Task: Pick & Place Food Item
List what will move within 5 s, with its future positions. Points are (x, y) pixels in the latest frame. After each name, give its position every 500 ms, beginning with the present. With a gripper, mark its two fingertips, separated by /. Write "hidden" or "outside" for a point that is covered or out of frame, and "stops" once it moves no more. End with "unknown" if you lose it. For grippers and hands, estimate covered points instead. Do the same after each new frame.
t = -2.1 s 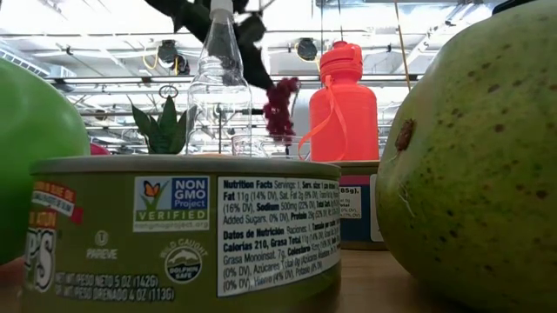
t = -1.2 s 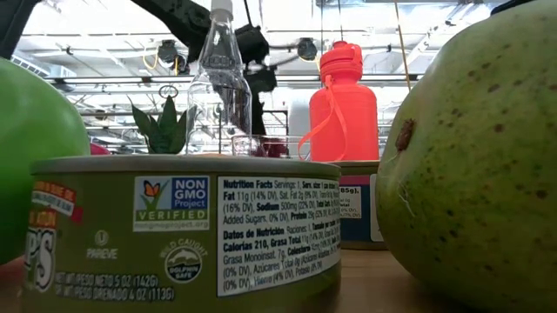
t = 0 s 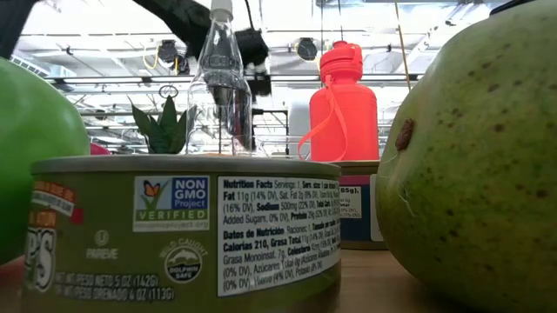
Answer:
robot's left gripper: (252, 147)/(256, 148) (203, 12)/outside outside outside (230, 28)/(229, 24) (227, 17)/(224, 13) (226, 19)/(224, 15) (227, 16)/(224, 12) outside outside outside
robot's right gripper: (449, 72)/(449, 72) (449, 72)/(449, 72) (448, 72)/(448, 72) (448, 72)/(448, 72) (450, 55)/(450, 55) (474, 18)/(474, 18) (441, 25)/(441, 25) (409, 10)/(409, 10) outside outside outside

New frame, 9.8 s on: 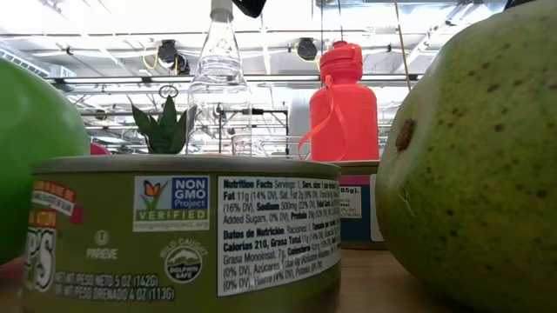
robot's left gripper: outside outside outside (443, 14)/outside outside outside outside outside outside outside outside

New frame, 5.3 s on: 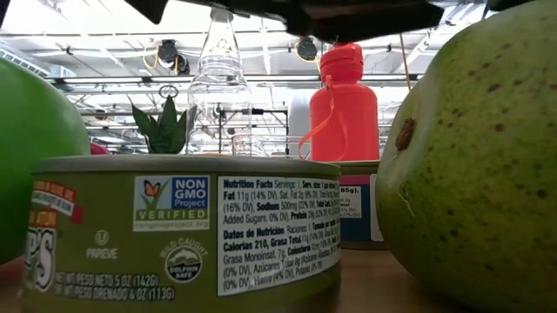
robot's left gripper: (444, 7)/outside (473, 21)/(536, 23) (461, 64)/(512, 70) (439, 11)/outside outside outside outside outside outside outside outside
robot's right gripper: outside outside (518, 52)/(518, 52) outside outside outside outside outside outside outside outside

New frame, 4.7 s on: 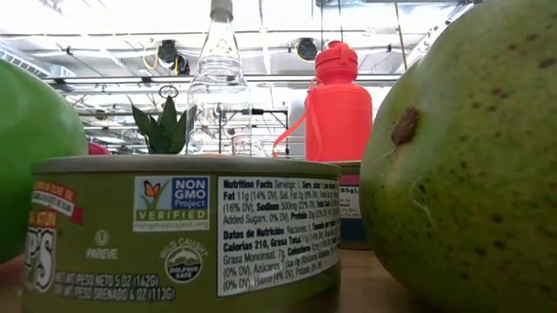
robot's left gripper: outside outside outside (529, 31)/outside (517, 48)/outside (519, 55)/outside (500, 63)/outside (471, 74)/(543, 77) (466, 80)/(534, 83) (504, 93)/outside (524, 75)/(551, 73)
robot's right gripper: outside outside outside outside outside outside outside outside (547, 66)/(547, 66) (534, 47)/(534, 47) (537, 38)/(531, 42)

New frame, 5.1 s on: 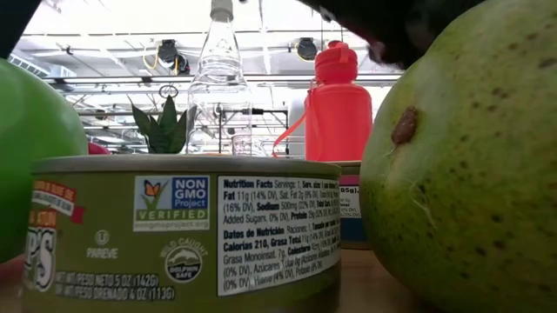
silver food can with red and white label: hidden hidden hidden hidden hidden (82, 7) (92, 47) (111, 99) (126, 133) (125, 144) hidden
robot's left gripper: (500, 64)/(523, 62) outside outside outside (164, 12)/(165, 11) outside (122, 57)/(110, 48) (138, 112)/(138, 109) (147, 141)/(147, 144) (139, 161)/(138, 168) (133, 177)/(131, 186)
robot's right gripper: (542, 30)/(527, 40) (549, 34)/(514, 44) (540, 105)/(510, 105) (537, 101)/(509, 100) (552, 103)/(524, 102) (550, 88)/(523, 88) (550, 88)/(523, 88) (548, 87)/(522, 86) (549, 105)/(524, 103) (548, 99)/(523, 97) outside

